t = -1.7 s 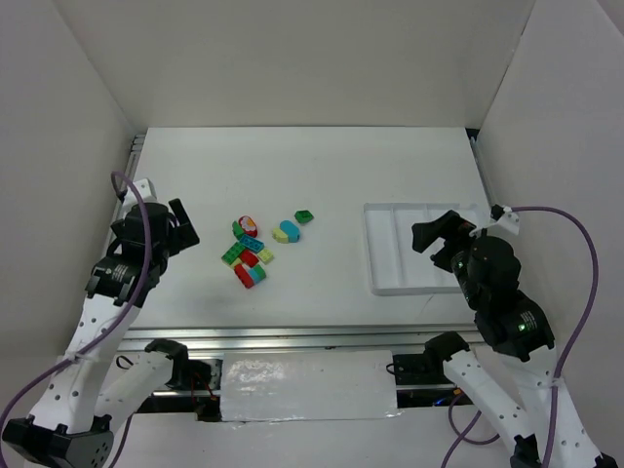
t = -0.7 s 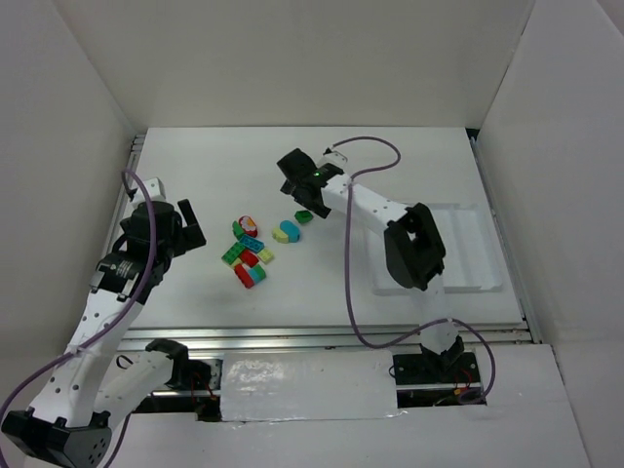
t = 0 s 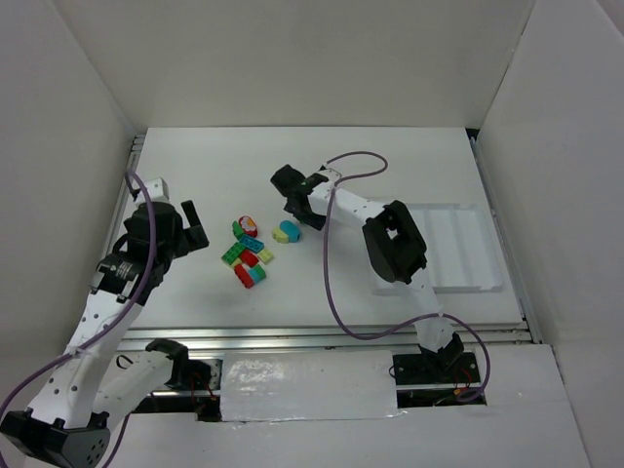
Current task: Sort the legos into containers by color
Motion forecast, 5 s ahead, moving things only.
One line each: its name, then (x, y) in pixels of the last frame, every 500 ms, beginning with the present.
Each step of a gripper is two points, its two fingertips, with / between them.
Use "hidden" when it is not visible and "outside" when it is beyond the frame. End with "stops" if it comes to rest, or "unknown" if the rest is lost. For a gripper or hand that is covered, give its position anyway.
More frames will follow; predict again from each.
long red brick: (244, 276) (244, 276) (244, 276) (244, 276) (244, 276) (244, 276) (244, 276) (245, 276) (253, 272) (266, 262) hidden
robot's left gripper: (164, 240)/(200, 230) (165, 239)/(201, 230) (166, 239)/(202, 229) (168, 239)/(204, 230) (169, 240)/(205, 231) (165, 243)/(201, 232) (159, 245)/(195, 233) (160, 245)/(196, 233) (160, 245)/(196, 233) (220, 253)/(247, 246) (275, 254)/(292, 253)
robot's right gripper: (299, 213)/(319, 224) (309, 222)/(318, 227) (335, 204)/(347, 207) (369, 227)/(382, 229) (359, 225)/(388, 231) (278, 249)/(308, 241) (243, 277)/(270, 260) (238, 281)/(262, 265) (247, 284)/(266, 272) (264, 276)/(285, 264) (275, 268)/(296, 256)

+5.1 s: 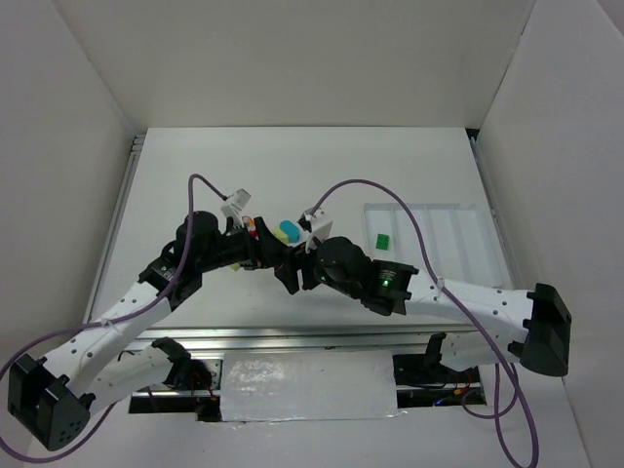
green square brick: hidden hidden (299, 262) (305, 279) (306, 283) (306, 283) (322, 258) (338, 234) (382, 224) hidden (382, 214)
teal square brick: hidden hidden (292, 267) (295, 283) (297, 288) (297, 288) (295, 282) (291, 274) (285, 271) (290, 276) (293, 280)
long red brick: hidden hidden (281, 268) (283, 282) (284, 286) (285, 286) (283, 280) (279, 274) (273, 271) (278, 274) (281, 276)
robot's left gripper: (281, 255)/(297, 254) (290, 257)/(298, 257) (287, 256)/(295, 259) (297, 270)/(300, 277) (299, 273)/(301, 281) (299, 274)/(301, 280) (299, 274)/(300, 281) (285, 257)/(293, 260) (279, 259)/(288, 262) (287, 259)/(294, 264) (295, 263)/(296, 272)
robot's right gripper: (276, 270)/(297, 258) (277, 272)/(302, 258) (305, 269)/(321, 256) (316, 281)/(319, 264) (311, 284)/(309, 272) (306, 285)/(305, 280) (315, 278)/(314, 273) (366, 220)/(375, 223) (380, 217)/(391, 222) (359, 214)/(384, 222) (305, 280)/(303, 264)

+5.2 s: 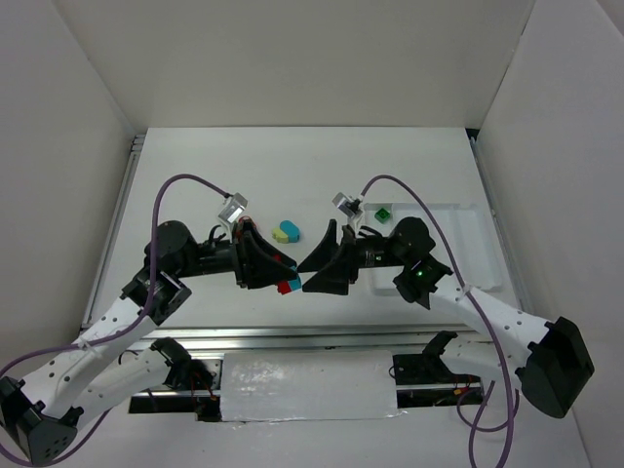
teal square brick: (293, 281) (293, 281) (296, 282) (300, 282) (302, 284) (304, 269) (307, 261) (305, 260) (306, 266) (316, 260) (339, 239)
long red brick: (281, 276) (281, 276) (284, 280) (287, 283) (289, 285) (290, 269) (293, 260) (292, 258) (292, 264) (291, 266) (286, 266)
robot's left gripper: (295, 264)/(296, 273) (296, 264)/(296, 273) (296, 269)/(297, 278) (296, 269)/(297, 278) (294, 260)/(298, 280) (285, 239)/(292, 261) (293, 248)/(296, 266) (294, 251)/(295, 260) (294, 256)/(295, 265) (296, 258)/(297, 267) (288, 258)/(290, 268)
robot's right gripper: (302, 286)/(297, 269) (290, 289)/(288, 281) (296, 294)/(293, 285) (302, 291)/(298, 282) (303, 293)/(299, 284) (303, 279)/(301, 271) (307, 271)/(305, 262) (304, 270)/(301, 261) (305, 279)/(300, 259) (303, 272)/(302, 267) (335, 246)/(336, 240)

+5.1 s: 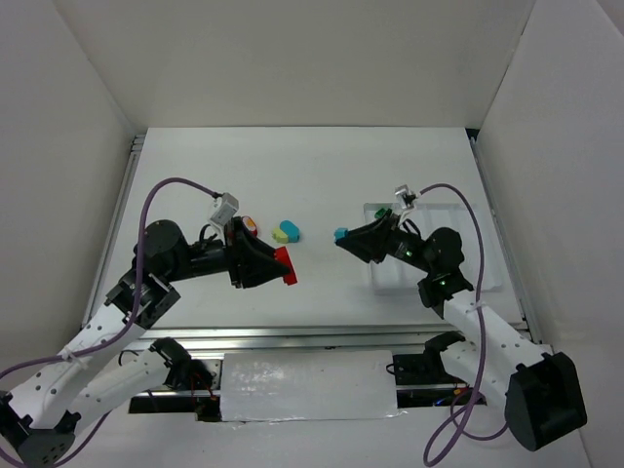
teal square brick: (342, 236) hidden (405, 231) hidden hidden hidden (405, 231) (405, 231) (405, 231) (405, 231) hidden
long red brick: (286, 266) (279, 262) (281, 261) (296, 255) (295, 258) (313, 233) hidden hidden hidden (441, 223) (441, 223)
robot's left gripper: (287, 258)/(290, 267) (277, 257)/(284, 264) (277, 256)/(285, 262) (298, 249)/(300, 255) (298, 253)/(300, 260) (251, 236)/(278, 236) (211, 259)/(244, 255) (215, 262)/(248, 261) (217, 264)/(250, 263) (213, 265)/(246, 261) (204, 266)/(238, 258)
robot's right gripper: (338, 238)/(341, 234) (408, 218)/(417, 225) (395, 216)/(416, 232) (307, 279)/(306, 262) (293, 277)/(291, 270) (312, 240)/(317, 238) (424, 204)/(432, 212) (438, 213)/(446, 221) (431, 212)/(444, 228) (383, 178)/(411, 195) (289, 224)/(318, 219)

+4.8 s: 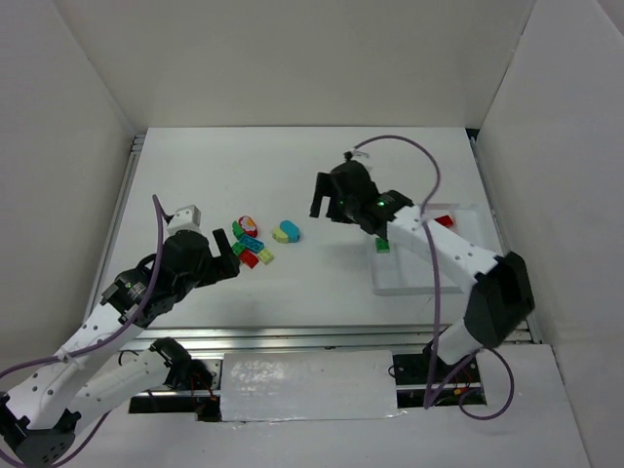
teal rounded brick: (290, 231) (290, 231) (290, 231) (292, 237) hidden (290, 247) (287, 248) (284, 250) (288, 255) (299, 270) (316, 258)
lime curved brick: (280, 235) (280, 235) (280, 235) hidden (278, 245) (278, 247) (276, 251) (271, 254) (274, 258) (285, 268) (283, 269)
robot's left gripper: (204, 267)/(237, 259) (208, 265)/(241, 260) (214, 264)/(246, 261) (216, 263)/(249, 260) (241, 255)/(268, 249) (260, 258)/(281, 249) (250, 252)/(270, 242) (267, 250)/(275, 246) (270, 250)/(279, 248) (289, 257)/(292, 263) (289, 261)/(291, 268)
robot's right gripper: (314, 208)/(345, 213) (273, 220)/(298, 207) (273, 243)/(296, 228) (282, 244)/(298, 234) (273, 252)/(289, 239) (278, 257)/(295, 244) (272, 263)/(287, 250) (267, 263)/(283, 251) (273, 269)/(291, 252) (308, 285)/(304, 262) (301, 273)/(298, 267)

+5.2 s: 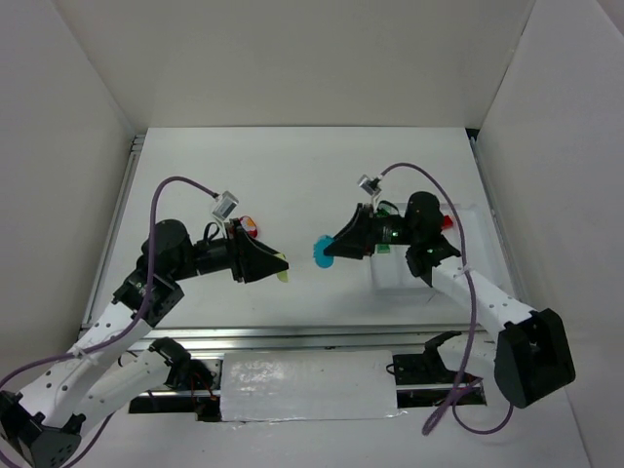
teal rounded brick: (324, 252) (394, 239) (419, 242) (417, 246) (417, 246) (417, 246) (417, 246) hidden (417, 246) stops
lime curved brick: (281, 268) (272, 266) (270, 266) (276, 267) (284, 266) (287, 265) (317, 245) (358, 220) hidden hidden (476, 235)
robot's left gripper: (284, 257)/(288, 264) (270, 254)/(277, 260) (269, 257)/(277, 262) (273, 257)/(281, 261) (290, 256)/(293, 262) (291, 255)/(292, 261) (279, 236)/(292, 241) (219, 237)/(250, 229) (214, 260)/(245, 257) stops
robot's right gripper: (323, 251)/(324, 247) (398, 218)/(406, 225) (418, 233)/(432, 246) (401, 223)/(423, 244) (313, 287)/(313, 269) (282, 280)/(282, 268) (282, 269)/(285, 262) (409, 206)/(416, 214) (472, 220)/(477, 231) (470, 219)/(477, 232) (454, 200)/(468, 221)

